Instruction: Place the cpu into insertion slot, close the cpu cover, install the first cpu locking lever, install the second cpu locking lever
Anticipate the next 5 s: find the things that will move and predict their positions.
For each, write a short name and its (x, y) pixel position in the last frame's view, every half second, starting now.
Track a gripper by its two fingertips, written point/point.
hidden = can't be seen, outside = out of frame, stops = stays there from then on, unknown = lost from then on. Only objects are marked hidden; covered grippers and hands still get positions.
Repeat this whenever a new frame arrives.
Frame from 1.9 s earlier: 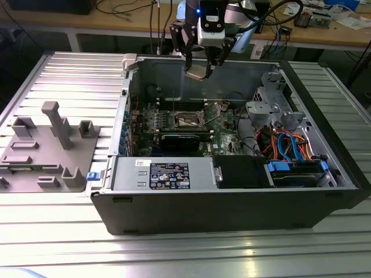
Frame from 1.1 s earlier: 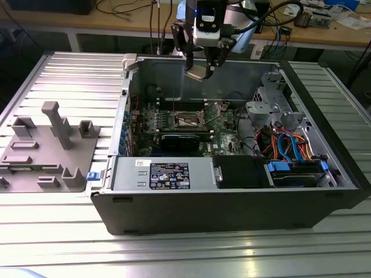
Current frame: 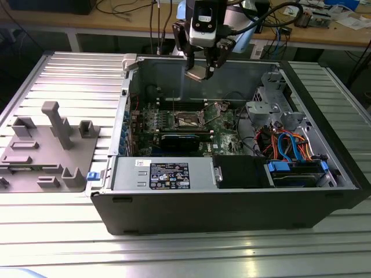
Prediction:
silver cpu chip: (198, 73) (198, 73) (198, 74) (199, 75) (199, 75) (199, 76) (200, 77) (200, 78) stops
gripper: (207, 77)/(192, 69) (207, 78)/(193, 69) (207, 79)/(194, 70) (206, 81)/(196, 70) (206, 81)/(196, 71) (206, 81)/(197, 71) (205, 82)/(198, 72) (204, 84)/(199, 73) (203, 86)/(199, 75) stops

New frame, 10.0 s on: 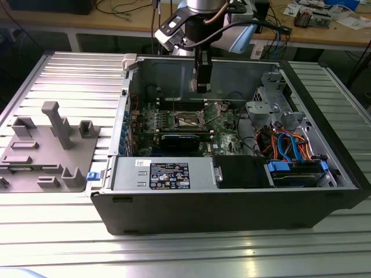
silver cpu chip: (200, 85) (200, 85) (200, 85) (200, 85) (200, 85) (198, 86) (195, 89) (193, 90) stops
gripper: (201, 92)/(200, 80) (201, 92)/(200, 81) (201, 92)/(200, 81) (201, 92)/(200, 80) (201, 92)/(200, 80) (200, 93)/(198, 82) (194, 95)/(193, 84) (194, 97)/(192, 86) stops

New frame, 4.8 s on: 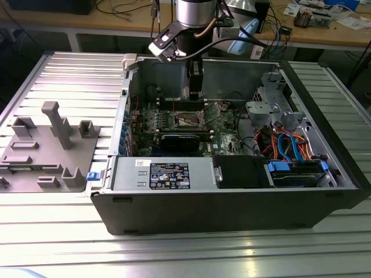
silver cpu chip: (193, 92) (193, 93) (193, 94) (192, 95) (192, 97) (192, 99) (191, 100) stops
gripper: (193, 99)/(192, 88) (193, 99)/(192, 88) (193, 102)/(192, 91) (193, 102)/(192, 91) (193, 104)/(192, 93) (192, 106)/(191, 95) (192, 108)/(191, 97) stops

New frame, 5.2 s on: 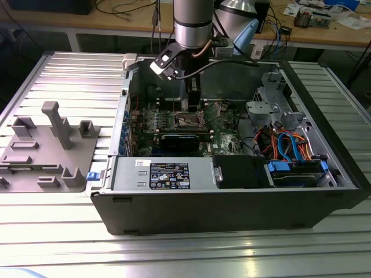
silver cpu chip: (191, 104) (190, 107) (190, 110) (189, 113) (189, 114) (189, 115) stops
gripper: (192, 111)/(191, 100) (191, 115)/(190, 104) (190, 118)/(189, 107) (190, 120)/(189, 109) (190, 121)/(188, 111) (189, 123)/(188, 112) stops

